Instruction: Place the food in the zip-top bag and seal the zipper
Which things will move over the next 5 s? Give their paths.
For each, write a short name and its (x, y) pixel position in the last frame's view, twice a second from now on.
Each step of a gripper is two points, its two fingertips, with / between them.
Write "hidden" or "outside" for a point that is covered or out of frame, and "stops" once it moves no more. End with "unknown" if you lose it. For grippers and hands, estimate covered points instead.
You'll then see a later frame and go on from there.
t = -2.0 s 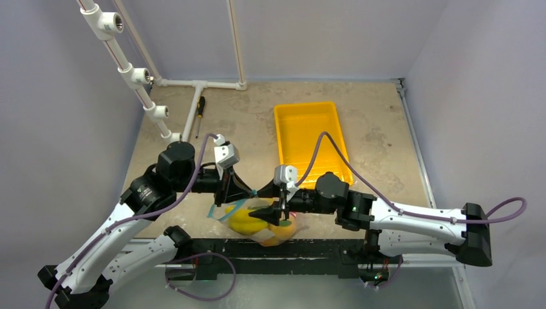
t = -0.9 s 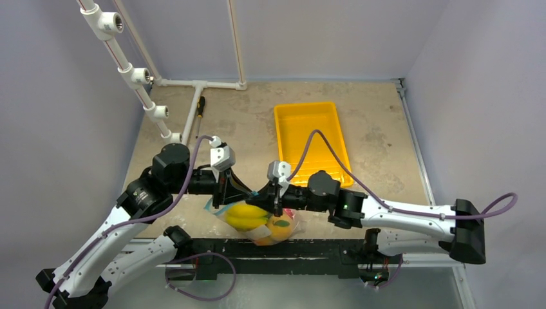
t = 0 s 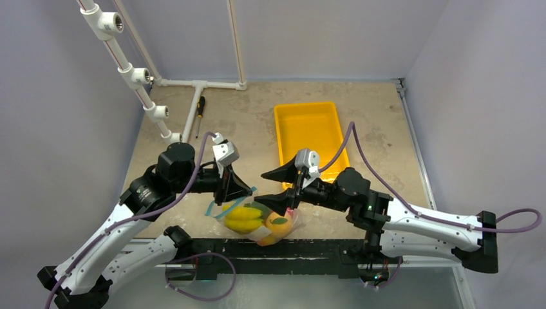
clear zip-top bag of toy fruit: (257, 219) (256, 216) (255, 215) (254, 210) (254, 203) (255, 204) (255, 208) (250, 214) (249, 219) (251, 219) (254, 218)
robot's right gripper: (255, 197)/(261, 177) (249, 203)/(255, 182) (243, 202)/(248, 187) (249, 191)/(249, 191) (257, 177)/(257, 177) (266, 163)/(267, 163) (256, 180)/(264, 164) (248, 200)/(254, 176) (242, 210)/(243, 188) (243, 209)/(243, 196) (247, 202)/(247, 202)

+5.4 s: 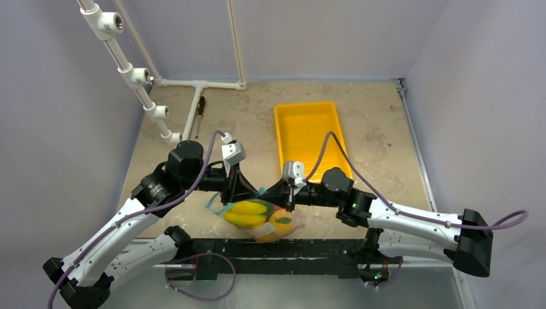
robot's left gripper: (259, 195)/(259, 195) (259, 192)/(259, 192) (255, 197)/(255, 197) (254, 199)/(254, 199) (253, 201)/(253, 201) (253, 201)/(253, 202) (253, 192)/(253, 193) (250, 191)/(251, 192) (247, 197)/(248, 197) (250, 199)/(250, 199) (251, 200)/(251, 200)
robot's right gripper: (257, 196)/(257, 196) (262, 190)/(262, 190) (258, 189)/(262, 175) (254, 198)/(256, 181) (254, 197)/(255, 190) (252, 197)/(252, 197) (254, 183)/(254, 183) (263, 163)/(263, 163) (270, 157)/(275, 151) (254, 186)/(262, 163) (254, 201)/(256, 181)

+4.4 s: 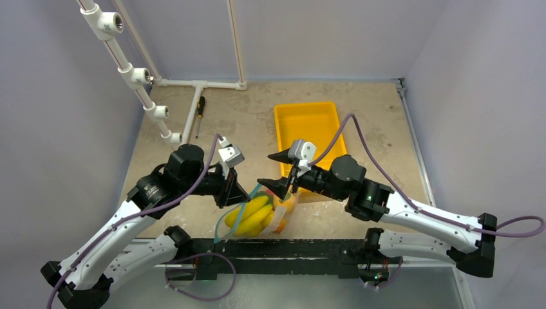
clear zip-top bag of toy fruit: (257, 213) (257, 214) (255, 218) (256, 214) (257, 202) (260, 193) (264, 184) (269, 179) stops
robot's left gripper: (250, 198)/(250, 198) (251, 200)/(251, 200) (251, 200)/(251, 200) (251, 195)/(252, 195) (252, 184)/(252, 185) (247, 183)/(247, 183) (243, 180)/(243, 181) (235, 182)/(235, 182) (229, 181)/(229, 182) (211, 167)/(224, 174) (218, 153)/(237, 167)
robot's right gripper: (258, 179)/(267, 157) (255, 201)/(257, 177) (252, 197)/(252, 196) (253, 190)/(253, 190) (259, 173)/(259, 173) (265, 160)/(265, 160) (274, 149)/(274, 149) (285, 139)/(285, 139) (288, 137)/(288, 137) (290, 135)/(290, 135) (275, 147)/(275, 147)

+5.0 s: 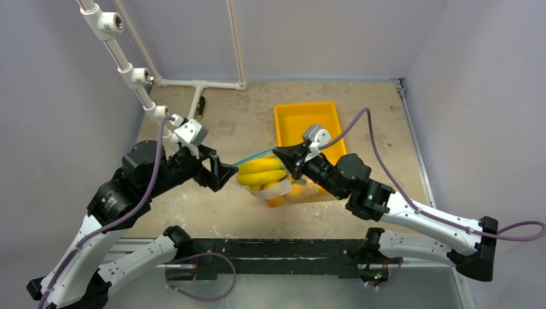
clear zip-top bag of toy fruit: (272, 178) (265, 187) (258, 196) (254, 202) (254, 201) (244, 185) (235, 154) (236, 151) (241, 154) (233, 160) (225, 169)
robot's left gripper: (219, 152)/(237, 167) (231, 155)/(246, 174) (240, 166)/(250, 187) (251, 178)/(253, 185) (253, 180)/(253, 180) (246, 169)/(246, 169) (233, 133)/(233, 133) (232, 123)/(232, 123) (258, 141)/(258, 141) (256, 169)/(260, 172) (246, 173)/(269, 183)
robot's right gripper: (274, 148)/(274, 148) (265, 161)/(265, 161) (258, 172)/(258, 172) (255, 175)/(255, 175) (255, 174)/(255, 174) (267, 161)/(274, 146) (279, 152)/(290, 139) (285, 155)/(297, 141) (288, 155)/(300, 142) (301, 144)/(317, 135) (291, 145)/(312, 138)

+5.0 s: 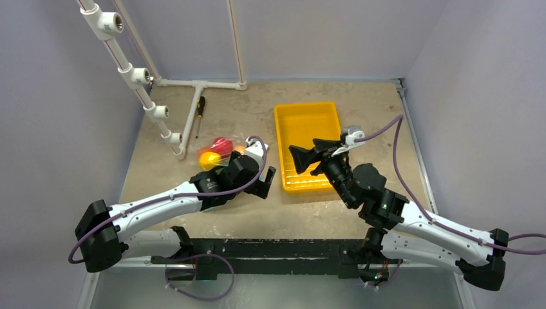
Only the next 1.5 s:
robot's left gripper: (247, 173)/(270, 183) (254, 154)/(278, 166) (212, 127)/(238, 129) (203, 143)/(228, 144)
robot's right gripper: (291, 145)/(312, 139) (292, 137)/(315, 135) (322, 114)/(344, 118) (338, 103)/(361, 107)

